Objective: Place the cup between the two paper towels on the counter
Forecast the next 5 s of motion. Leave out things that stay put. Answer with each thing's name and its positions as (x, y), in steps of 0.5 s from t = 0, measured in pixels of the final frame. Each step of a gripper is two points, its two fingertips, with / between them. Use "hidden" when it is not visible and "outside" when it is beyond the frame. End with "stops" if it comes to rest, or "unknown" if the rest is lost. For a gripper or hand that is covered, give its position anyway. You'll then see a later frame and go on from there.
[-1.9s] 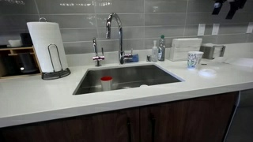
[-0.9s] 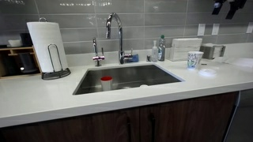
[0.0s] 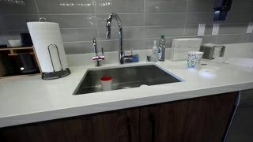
patterned paper cup: (195, 60) (195, 60) (195, 60) (195, 60) (195, 60) (195, 60) (195, 60) (194, 60) (192, 60) (193, 51) (208, 36)
gripper: (222, 21)/(217, 21) (214, 28)/(213, 29) (207, 32)/(206, 34) (207, 31)/(206, 34) (205, 36)/(204, 39) (202, 44)/(201, 46) (199, 50)/(197, 52) (195, 55)/(194, 56) (193, 55)/(192, 55) (193, 44)/(193, 44) (210, 30)/(210, 30)

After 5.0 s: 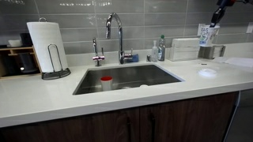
patterned paper cup: (208, 36) (223, 34) (230, 33) (228, 30) (221, 35) (220, 43) (215, 49) (213, 51) (210, 54) stops
gripper: (210, 30)/(210, 30) (227, 29)/(227, 29) (237, 28)/(236, 28) (236, 26)/(235, 26) (230, 33)/(229, 32) (228, 40)/(227, 39) (223, 45)/(222, 45) (218, 49)/(218, 49) (217, 51)/(216, 51) (219, 51)/(218, 51) (220, 51)/(218, 51)

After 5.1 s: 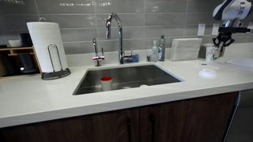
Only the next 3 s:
gripper: (221, 51)/(217, 51) (223, 47)/(212, 46) (231, 41)/(217, 42) (228, 37)/(214, 39) (227, 33)/(212, 35) (231, 27)/(214, 30) (230, 20)/(214, 22)

